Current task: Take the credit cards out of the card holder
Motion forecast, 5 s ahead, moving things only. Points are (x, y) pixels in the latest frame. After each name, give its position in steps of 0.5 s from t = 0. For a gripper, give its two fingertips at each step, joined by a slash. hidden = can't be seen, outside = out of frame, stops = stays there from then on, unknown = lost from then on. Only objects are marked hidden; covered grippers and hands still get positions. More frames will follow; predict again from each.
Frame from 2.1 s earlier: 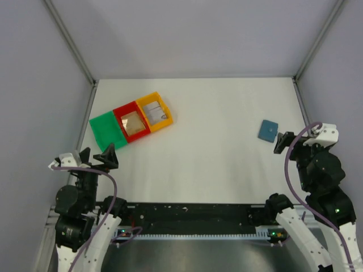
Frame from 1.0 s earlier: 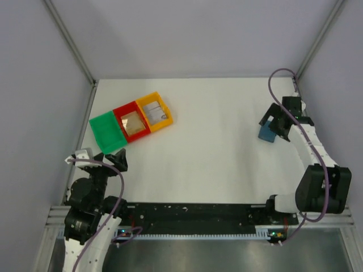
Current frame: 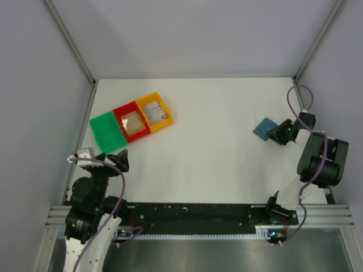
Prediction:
blue card holder: (265, 129) (263, 128) (240, 138) (219, 154) (198, 170) stops
robot's left gripper: (105, 153)/(125, 149) (106, 153)/(125, 149) (111, 151)/(130, 149) (155, 156)/(168, 155) (174, 164)/(183, 161) (184, 169)/(190, 165) (189, 172)/(192, 169) (190, 172)/(192, 171) (190, 171)/(191, 171) (188, 171)/(190, 170) (184, 161)/(198, 160)
robot's right gripper: (268, 134)/(270, 137) (267, 134)/(267, 134) (245, 142)/(245, 142) (210, 164)/(210, 164) (206, 166)/(212, 168) (200, 163)/(208, 161) (196, 168)/(203, 166) (198, 168)/(204, 166) (203, 166)/(203, 166) (215, 163)/(217, 163) (213, 166)/(216, 166)

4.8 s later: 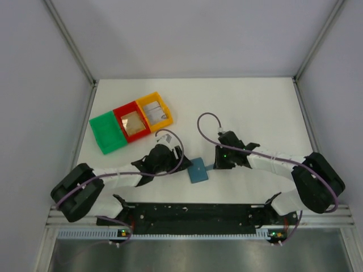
blue card holder: (197, 170) (197, 170) (197, 170) (197, 170) (198, 168) (198, 162) (197, 158) (197, 154) (201, 158) stops
robot's left gripper: (183, 167)/(192, 164) (190, 164)/(207, 170) (202, 168)/(217, 180) (195, 168)/(208, 178) (192, 168)/(205, 177) (177, 163)/(191, 168) (160, 156)/(175, 156) (162, 156)/(176, 155) (165, 154)/(180, 154) (189, 147)/(207, 152) (192, 151)/(208, 158)
robot's right gripper: (215, 167)/(217, 167) (213, 165)/(215, 166) (214, 167)/(214, 167) (214, 168)/(214, 168) (214, 167)/(214, 167) (214, 167)/(214, 167) (215, 166)/(215, 166) (215, 159)/(216, 160) (213, 154)/(222, 156) (212, 157)/(219, 160) (216, 166)/(217, 166)

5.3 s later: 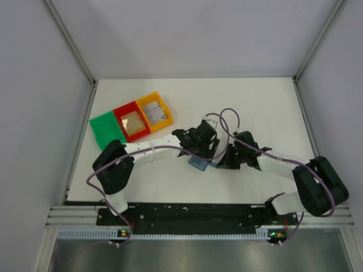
blue card holder: (201, 159) (197, 157) (199, 155) (207, 154) (209, 155) (212, 155) (208, 155) (210, 155) stops
robot's left gripper: (194, 150)/(210, 157) (193, 149)/(193, 149) (184, 155)/(191, 154) (185, 158)/(193, 155) (193, 153)/(200, 151) (197, 155)/(203, 154) (199, 155)/(202, 155) (205, 151)/(209, 150) (227, 154)/(232, 153) (217, 151)/(225, 149) (217, 146)/(225, 144)
robot's right gripper: (218, 166)/(218, 166) (216, 162)/(216, 162) (210, 145)/(210, 145) (214, 147)/(214, 147) (236, 157)/(236, 157) (238, 152)/(251, 153) (222, 136)/(233, 136) (216, 146)/(230, 145) (231, 135)/(244, 135) (227, 145)/(233, 145) (222, 151)/(225, 151)

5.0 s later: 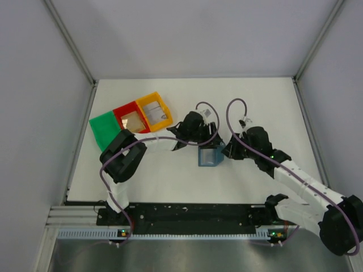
blue card holder: (212, 155) (213, 155) (216, 155) (216, 155) (215, 154) (214, 154) (209, 153) (205, 153) (206, 158) stops
gold credit card: hidden hidden hidden (210, 154) (208, 153) (206, 152) (202, 151) (199, 151) (199, 157) stops
robot's left gripper: (217, 146)/(225, 144) (214, 143)/(221, 141) (199, 152)/(206, 151) (197, 156)/(205, 154) (199, 157)/(207, 154) (206, 154)/(206, 154) (195, 151)/(195, 151) (196, 153)/(196, 153) (197, 160)/(197, 160) (179, 163)/(188, 159) (193, 155)/(199, 152)
robot's right gripper: (222, 151)/(225, 151) (219, 152)/(220, 152) (225, 161)/(226, 161) (224, 160)/(226, 160) (223, 159)/(224, 159) (223, 160)/(226, 161) (212, 147)/(214, 147) (203, 155)/(204, 155) (205, 159)/(206, 160) stops

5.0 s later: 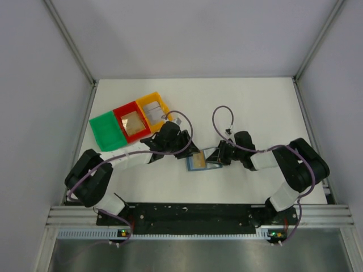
robot's left gripper: (192, 154)/(199, 151) (193, 158)/(197, 157) (195, 158)/(198, 156) (195, 158)/(197, 157) (195, 158)/(200, 154) (194, 158)/(201, 153) (197, 158)/(203, 153) (190, 154)/(201, 149) (189, 154)/(199, 151) (194, 152)/(204, 150) (195, 151)/(206, 148)

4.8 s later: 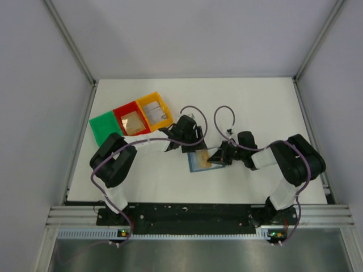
robot's left gripper: (195, 150)/(206, 148) (199, 154)/(209, 151) (191, 161)/(203, 157) (192, 165)/(196, 163) (195, 158)/(199, 157) (199, 158)/(200, 158) (201, 159)/(201, 159) (202, 160)/(202, 160) (194, 157)/(195, 156) (196, 157)/(196, 157) (197, 156)/(197, 156)

